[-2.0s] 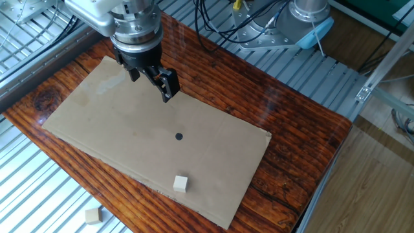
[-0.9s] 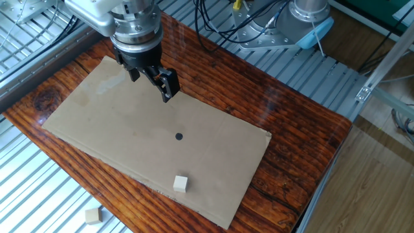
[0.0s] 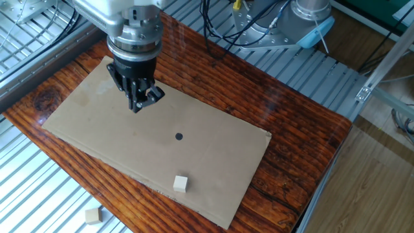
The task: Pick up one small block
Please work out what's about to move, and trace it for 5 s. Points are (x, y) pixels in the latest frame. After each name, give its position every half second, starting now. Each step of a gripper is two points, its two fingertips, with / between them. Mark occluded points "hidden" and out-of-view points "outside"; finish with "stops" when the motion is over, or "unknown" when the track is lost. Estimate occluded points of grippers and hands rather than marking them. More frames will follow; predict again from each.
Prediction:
gripper: (136, 107)/(136, 107) (142, 117)/(142, 116) (152, 123)/(152, 122) (154, 132)/(154, 132) (182, 161)/(153, 142) (190, 170)/(169, 158) (191, 163)/(164, 154) (186, 171)/(159, 164) (185, 167)/(157, 159) (194, 176)/(164, 170) (191, 184)/(162, 178)

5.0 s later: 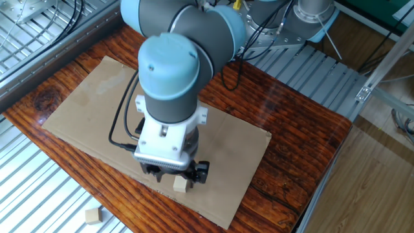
small light wooden block: (180, 184) (180, 184) (180, 184) hidden hidden hidden hidden (173, 175) (169, 173) (164, 163) (147, 148)
gripper: (191, 184)/(162, 178) (188, 189)/(159, 184) (186, 193)/(163, 189) (175, 193)/(175, 193) (175, 194)/(164, 191) (175, 194)/(156, 190) (178, 189)/(155, 182) (177, 183)/(159, 177) (170, 178)/(167, 178) (163, 169)/(162, 169) (146, 153)/(145, 153)

